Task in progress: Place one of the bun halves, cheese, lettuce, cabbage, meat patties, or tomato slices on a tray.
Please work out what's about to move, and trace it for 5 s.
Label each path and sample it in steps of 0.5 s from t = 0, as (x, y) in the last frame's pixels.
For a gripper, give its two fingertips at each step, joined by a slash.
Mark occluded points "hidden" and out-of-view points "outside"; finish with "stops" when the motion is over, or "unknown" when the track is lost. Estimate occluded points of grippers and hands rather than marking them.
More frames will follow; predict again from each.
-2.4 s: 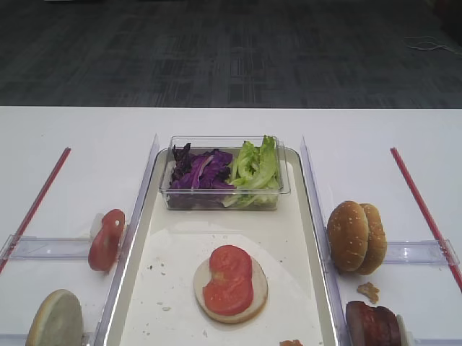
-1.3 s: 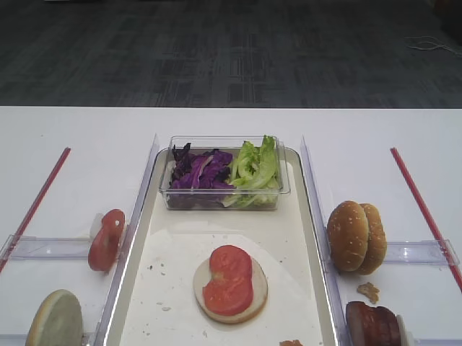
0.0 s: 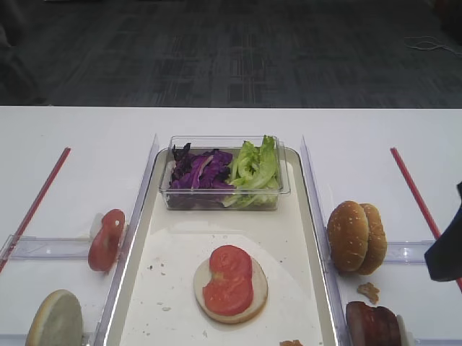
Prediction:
robot's right gripper: (440, 266)/outside (387, 323)/(448, 327) (343, 315)/(401, 319) (333, 296)/(388, 300) (332, 312)/(377, 314) (322, 312)/(366, 315) (317, 320)/(360, 323) (317, 325)/(360, 327) (330, 327)/(356, 328) (343, 329)/(352, 329) (349, 332)/(358, 332)

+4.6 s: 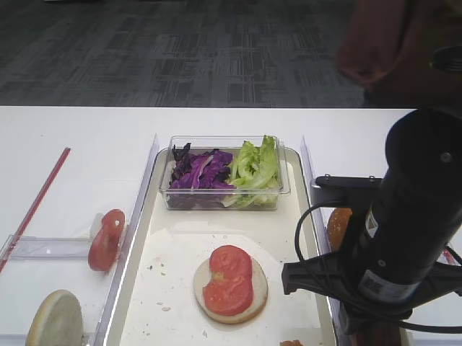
round pink meat slice: (359, 332) (359, 329) (358, 326) (339, 309) (302, 285) (258, 269) (223, 269) (212, 271) (217, 273) (219, 275) (222, 277)
robot's right gripper: (344, 329)/(353, 329) (350, 331)/(359, 331) (357, 331)/(366, 331) (335, 300)/(344, 300) (289, 262)/(297, 263) (251, 266)/(259, 267) (223, 249)/(229, 252) (214, 260)/(220, 263) (220, 264)/(225, 267) (224, 265)/(229, 268) (224, 265)/(235, 270)

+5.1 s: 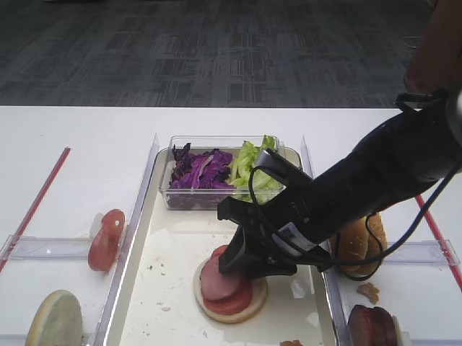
robot's right gripper: (223, 266)/(239, 273) (227, 260)/(252, 269) (242, 240)/(270, 246) (274, 215)/(311, 217) (282, 172)/(323, 171) (318, 151)/(360, 152) (416, 134)/(461, 136) outside outside outside outside

